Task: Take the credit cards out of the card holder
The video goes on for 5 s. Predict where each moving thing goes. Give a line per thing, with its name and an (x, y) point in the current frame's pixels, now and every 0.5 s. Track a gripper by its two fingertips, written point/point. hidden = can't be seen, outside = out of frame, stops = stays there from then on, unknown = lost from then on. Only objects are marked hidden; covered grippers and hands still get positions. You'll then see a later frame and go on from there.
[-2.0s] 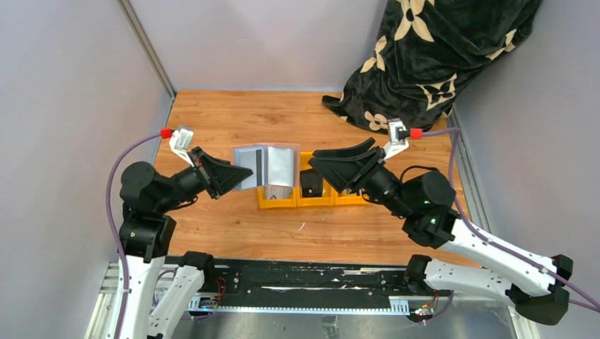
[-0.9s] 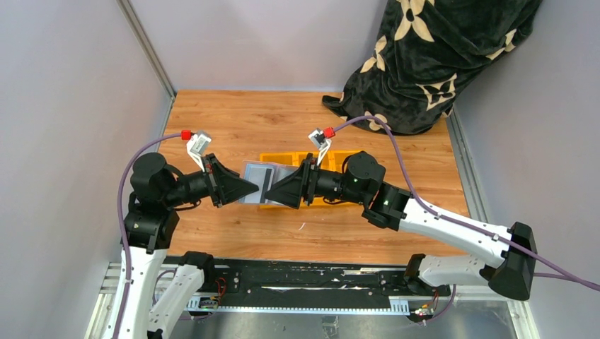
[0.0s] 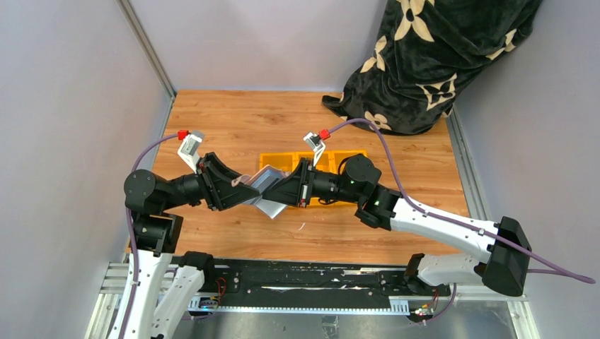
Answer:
silver card with dark stripe: (264, 184) (264, 184) (266, 184) (268, 185) (268, 186) (266, 184) (266, 184) (267, 184) (268, 185) (272, 186) (295, 192)
robot's left gripper: (259, 187)/(259, 193) (258, 184)/(258, 186) (257, 182)/(257, 183) (258, 184)/(259, 185) (258, 185)/(258, 186) (257, 183)/(257, 184) (257, 183)/(257, 184) (256, 182)/(256, 184) stops
robot's right gripper: (263, 194)/(263, 194) (271, 196)/(271, 192) (269, 193)/(269, 193) (273, 195)/(273, 195) (277, 196)/(277, 196) (275, 197)/(274, 194) (274, 194)/(274, 194) (277, 195)/(277, 195) (277, 197)/(276, 194) (277, 195)/(277, 195) (302, 198)/(302, 198)

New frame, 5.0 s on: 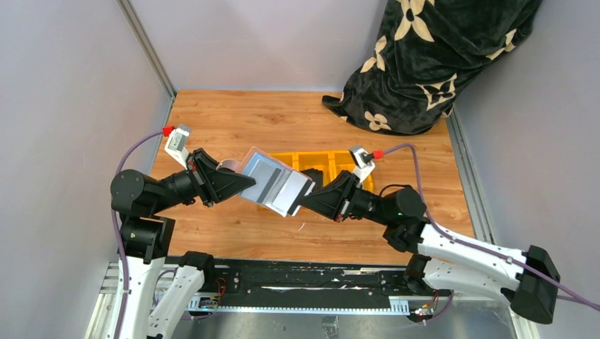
pink card holder with clear sleeves: (271, 182) (261, 173) (258, 183) (259, 187) (260, 188) (261, 192) (265, 195) (264, 196) (266, 197) stops
silver card with dark stripe: (293, 193) (318, 176) (290, 175) (280, 177) hidden (279, 180) stops
robot's left gripper: (254, 180)/(255, 180) (245, 171)/(245, 171) (243, 183)/(243, 184) (244, 187)/(244, 188) (245, 187)/(245, 187) (246, 190)/(246, 190) (248, 193)/(248, 193) (250, 194)/(250, 194) (252, 193)/(252, 193) (254, 192)/(254, 195) (254, 193)/(254, 201)
robot's right gripper: (298, 199)/(298, 199) (321, 183)/(321, 183) (288, 181)/(288, 181) (277, 186)/(277, 186) (272, 186)/(272, 186) (269, 171)/(285, 168) (288, 166)/(302, 158) (277, 199)/(279, 186) (271, 202)/(271, 201) stops

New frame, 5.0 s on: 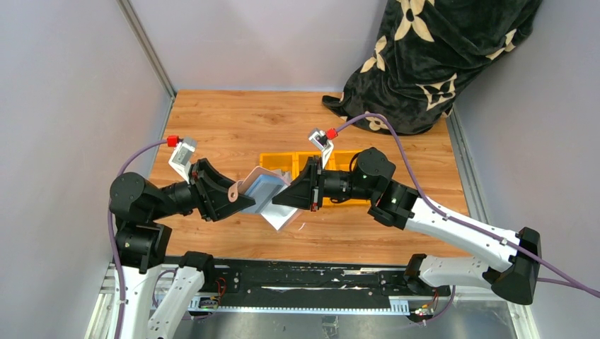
robot's left gripper: (254, 193)/(254, 200) (252, 193)/(253, 200) (250, 188)/(252, 196) (253, 192)/(253, 199) (253, 194)/(253, 197) (249, 193)/(249, 194) (250, 198)/(251, 199) (251, 202)/(251, 203) stops

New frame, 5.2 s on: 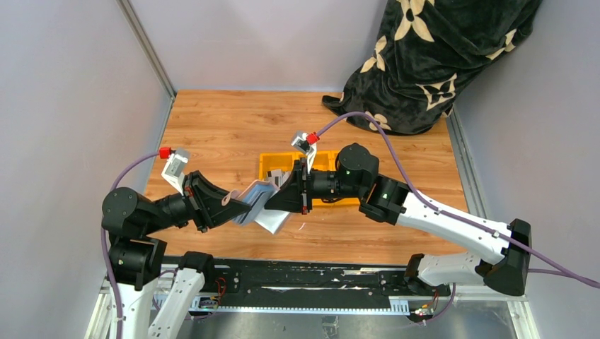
robot's left gripper: (251, 206)/(251, 207) (250, 206)/(250, 208) (248, 207)/(248, 209) (243, 208)/(244, 210) (237, 195)/(244, 206) (244, 198)/(248, 209) (248, 203)/(248, 204) (248, 207)/(248, 208) (251, 205)/(251, 206) (255, 196)/(254, 205) (255, 202)/(255, 202)
robot's right gripper: (264, 204)/(264, 204) (257, 201)/(257, 201) (258, 200)/(258, 200) (258, 196)/(258, 196) (258, 196)/(258, 196) (258, 201)/(258, 201) (268, 207)/(268, 200) (289, 199)/(290, 179) (275, 203)/(274, 198) (274, 209)/(274, 209) (274, 209)/(274, 200)

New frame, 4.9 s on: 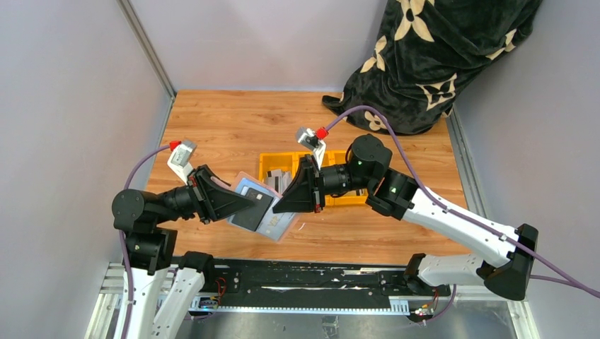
pink card holder with clear sleeves: (262, 206) (264, 199) (260, 188) (257, 184) (258, 185) (256, 186) stops
black card: (252, 209) (251, 201) (252, 190) (252, 188) (252, 189) (251, 191) stops
robot's left gripper: (255, 201)/(255, 201) (254, 193)/(254, 194) (254, 182)/(254, 182) (253, 180)/(253, 180) (253, 181)/(253, 182) (253, 182)/(253, 182) (253, 184)/(253, 186) (255, 190)/(254, 191) stops
robot's right gripper: (272, 209)/(272, 209) (296, 180)/(301, 169) (270, 199)/(273, 189) (258, 202)/(262, 194) (257, 202)/(258, 198) (260, 202)/(260, 197) (252, 198)/(252, 198) (256, 198)/(256, 198) (258, 200)/(258, 199) (263, 202)/(263, 202) (263, 203)/(263, 201)

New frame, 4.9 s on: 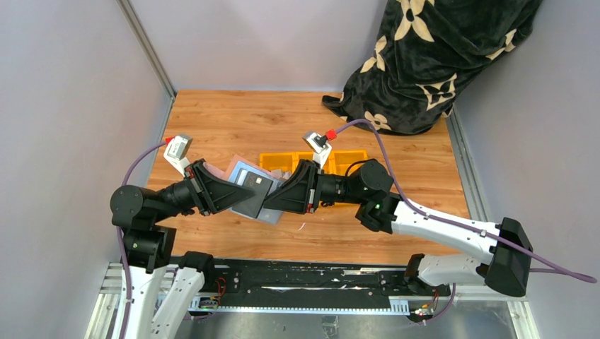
black card: (252, 195) (254, 195) (253, 193) (253, 193) (259, 196) (264, 199) (265, 199) (277, 196) (311, 184) (318, 178) (312, 182)
robot's right gripper: (264, 204)/(263, 202) (264, 202)/(264, 202) (268, 205)/(267, 202) (261, 202)/(261, 202) (267, 206)/(267, 206) (270, 208)/(270, 208) (270, 210)/(269, 207) (271, 207)/(271, 207) (315, 185)/(315, 185) (320, 181)/(320, 181) (311, 181)/(311, 181)

